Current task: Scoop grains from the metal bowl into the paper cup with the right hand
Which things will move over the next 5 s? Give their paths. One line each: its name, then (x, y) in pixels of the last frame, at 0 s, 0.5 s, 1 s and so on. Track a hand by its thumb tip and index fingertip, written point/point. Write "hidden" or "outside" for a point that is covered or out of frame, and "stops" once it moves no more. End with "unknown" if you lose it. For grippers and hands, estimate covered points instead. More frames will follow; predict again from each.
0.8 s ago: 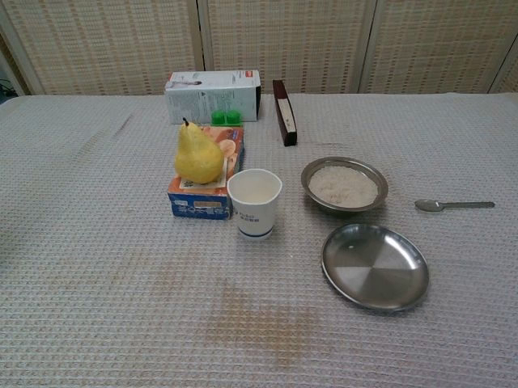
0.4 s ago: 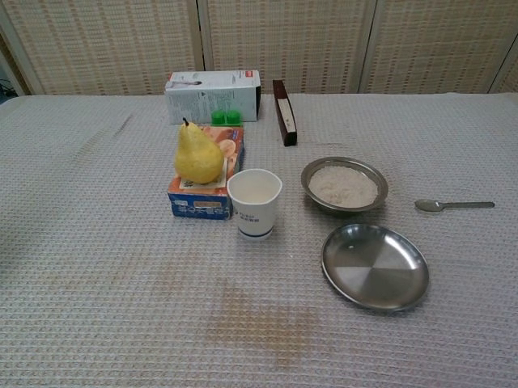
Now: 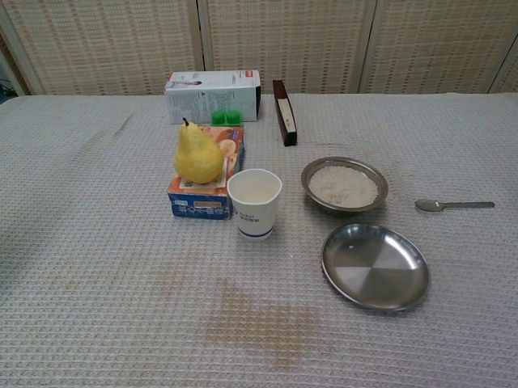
small metal spoon: (452, 205) (452, 205) (452, 205) (452, 205) (452, 207) (452, 204) (452, 183) (406, 150) (372, 157) (354, 173) (348, 180)
right robot hand: outside (492, 200)/(479, 188) (478, 204)/(467, 193) (464, 208)/(456, 199) (458, 211)/(452, 203) (456, 208)/(451, 201) (456, 187)/(453, 179) (411, 153)/(406, 146) (380, 156)/(374, 150) (361, 173)/(355, 167) (355, 181)/(350, 175)

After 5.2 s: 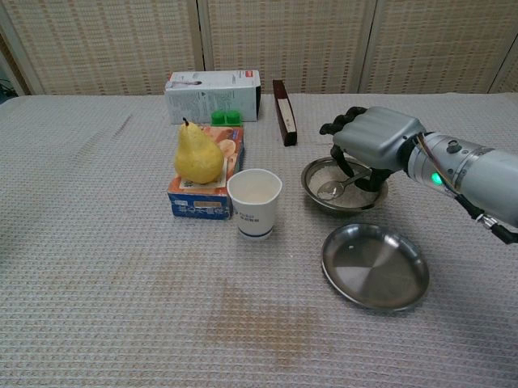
small metal spoon: (348, 181) (359, 167) (322, 156) (286, 156) (271, 165) (270, 155) (265, 150) (281, 146) (348, 180) (386, 231) (364, 245)
right robot hand: (356, 182)/(351, 175) (363, 170)/(359, 162) (329, 159)/(325, 152) (295, 158)/(291, 150) (282, 162)/(276, 156) (277, 154)/(271, 148) (271, 149)/(264, 145) (290, 143)/(283, 138) (358, 179)/(352, 171) (406, 237)/(388, 217) (405, 255)/(367, 220)

